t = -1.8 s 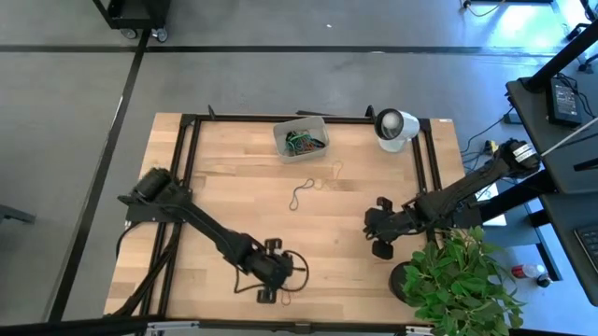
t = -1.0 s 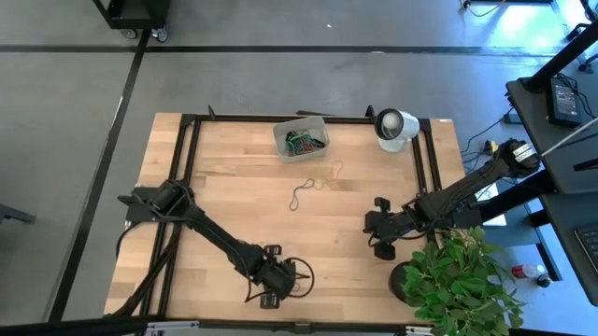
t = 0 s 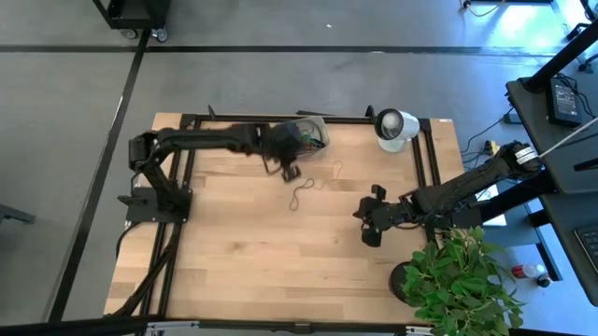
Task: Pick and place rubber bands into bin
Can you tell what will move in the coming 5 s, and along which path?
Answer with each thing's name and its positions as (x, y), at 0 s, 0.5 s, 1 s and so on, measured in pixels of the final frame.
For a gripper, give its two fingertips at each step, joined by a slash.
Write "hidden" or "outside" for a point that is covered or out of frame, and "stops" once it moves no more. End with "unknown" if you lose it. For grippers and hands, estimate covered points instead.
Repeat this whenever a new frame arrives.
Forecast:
robot's left gripper: (296, 162)/(296, 162) (295, 128)/(295, 128) (289, 132)/(291, 135) (285, 123)/(289, 127) (277, 179)/(277, 179) (264, 194)/(264, 194) (258, 185)/(258, 185) (256, 179)/(256, 180) stops
robot's right gripper: (354, 217)/(354, 217) (350, 199)/(350, 199) (349, 198)/(349, 197) (349, 203)/(349, 203) (349, 209)/(349, 208) (323, 187)/(324, 186) (322, 181)/(335, 175) (328, 178)/(341, 175) (337, 180)/(337, 180) (315, 136)/(315, 136) (311, 120)/(311, 120)

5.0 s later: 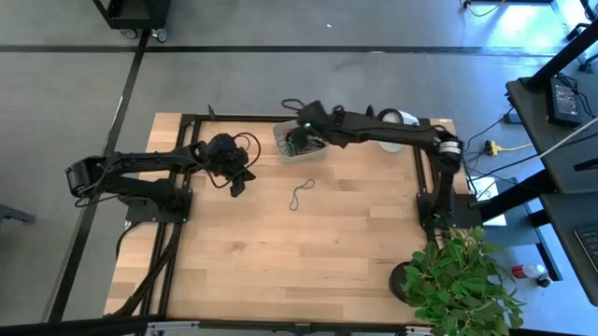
gray rubber band: (300, 193) (300, 193) (300, 193) (300, 193) (300, 193) (300, 193) (300, 194) (299, 181) (299, 164) (298, 147) hidden
robot's left gripper: (256, 179)/(256, 179) (254, 180)/(254, 180) (255, 181)/(255, 181) (267, 182)/(267, 182) (295, 190)/(296, 192) (295, 189)/(299, 195) (295, 194)/(295, 194) (308, 154)/(308, 154) (302, 138)/(302, 138) (297, 136)/(299, 141) (301, 131)/(304, 136)
robot's right gripper: (311, 120)/(311, 120) (309, 130)/(311, 129) (310, 132)/(317, 128) (331, 146)/(331, 145) (360, 183)/(360, 183) (362, 208)/(362, 208) (365, 208)/(365, 207) (364, 204)/(363, 203) (361, 195)/(361, 195) stops

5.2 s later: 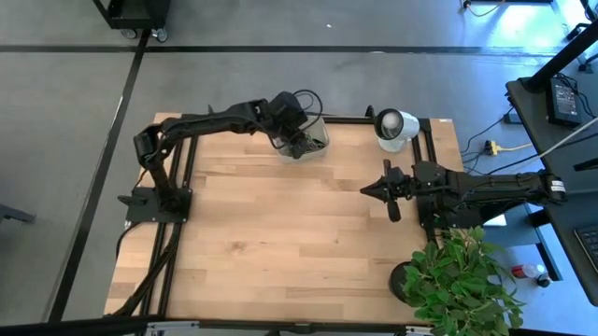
robot's left gripper: (305, 136)/(307, 140) (311, 150)/(311, 151) (313, 157)/(313, 157) (311, 153)/(311, 153) (310, 154)/(310, 154) (304, 175)/(304, 175) (272, 185)/(272, 185) (251, 189)/(251, 189) (250, 202)/(250, 202) (242, 198)/(242, 198) (237, 193)/(237, 193)
robot's right gripper: (361, 192)/(361, 192) (382, 184)/(382, 184) (374, 188)/(374, 188) (375, 183)/(375, 183) (375, 177)/(375, 176) (375, 178)/(376, 176) (375, 181)/(375, 180) (374, 190)/(374, 188) stops

